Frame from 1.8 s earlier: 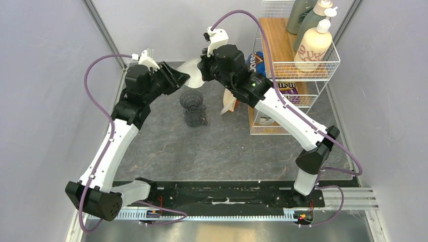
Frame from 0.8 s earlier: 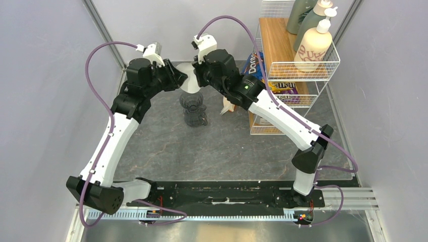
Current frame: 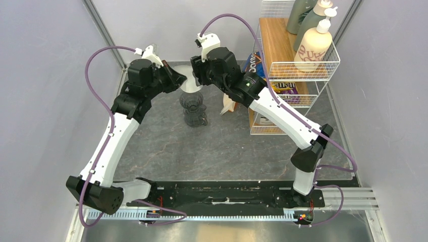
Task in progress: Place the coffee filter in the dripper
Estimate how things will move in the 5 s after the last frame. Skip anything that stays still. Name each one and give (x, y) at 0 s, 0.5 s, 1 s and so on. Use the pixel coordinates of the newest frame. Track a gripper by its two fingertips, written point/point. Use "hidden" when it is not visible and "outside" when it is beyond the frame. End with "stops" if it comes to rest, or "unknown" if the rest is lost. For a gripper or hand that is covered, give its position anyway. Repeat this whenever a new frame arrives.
robot's left gripper: (186, 77)/(186, 77) (189, 76)/(189, 76) (182, 81)/(191, 77) (182, 77)/(189, 75) (189, 75)/(189, 75) (193, 76)/(193, 76) (193, 77)/(193, 77) (194, 77)/(194, 77) (192, 79)/(192, 79) (193, 79)/(193, 79) (196, 82)/(196, 82)
robot's right gripper: (194, 73)/(206, 67) (199, 73)/(201, 72) (200, 71)/(200, 71) (198, 73)/(198, 73) (198, 73)/(198, 73) (197, 76)/(197, 76) (199, 75)/(199, 75) (198, 75)/(198, 75) (200, 75)/(207, 72) (200, 77)/(209, 72) (204, 80)/(206, 78)

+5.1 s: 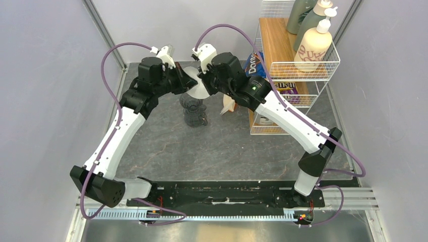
white paper coffee filter: (196, 82) (198, 82) (198, 83) (194, 87) (190, 91) (191, 94) (191, 97) stops
robot's left gripper: (197, 82)/(197, 82) (182, 85)/(193, 82) (187, 83)/(193, 81) (187, 86)/(187, 86) (184, 96)/(184, 96) (186, 99)/(186, 99) (183, 103)/(187, 100) (172, 96)/(179, 91) (193, 93)/(193, 94) (191, 102)/(191, 102) (195, 107)/(195, 107)
robot's right gripper: (204, 80)/(204, 80) (208, 77)/(208, 77) (208, 76)/(208, 76) (198, 84)/(210, 79) (192, 91)/(209, 82) (200, 86)/(217, 78) (201, 85)/(218, 77) (199, 89)/(213, 79) (208, 88)/(221, 77) (209, 91)/(221, 79) (208, 91)/(221, 80)

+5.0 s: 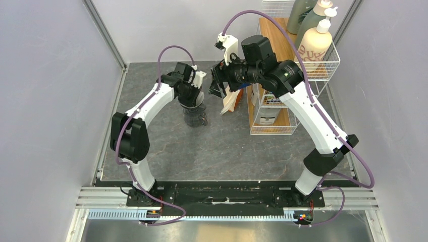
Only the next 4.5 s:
robot's left gripper: (195, 107)/(195, 107) (195, 106)/(195, 106) (195, 102)/(195, 102) (194, 104)/(194, 104) (195, 105)/(195, 105) (195, 105)/(195, 105) (194, 101)/(194, 101) (187, 83)/(187, 83) (162, 86)/(174, 91) (149, 124)/(168, 129)
robot's right gripper: (208, 91)/(221, 80) (208, 92)/(220, 80) (207, 93)/(219, 81) (207, 93)/(218, 82) (207, 93)/(219, 82) (207, 93)/(219, 82) (207, 93)/(218, 83) (207, 94)/(218, 83) (214, 104)/(224, 92) (217, 129)/(228, 114)

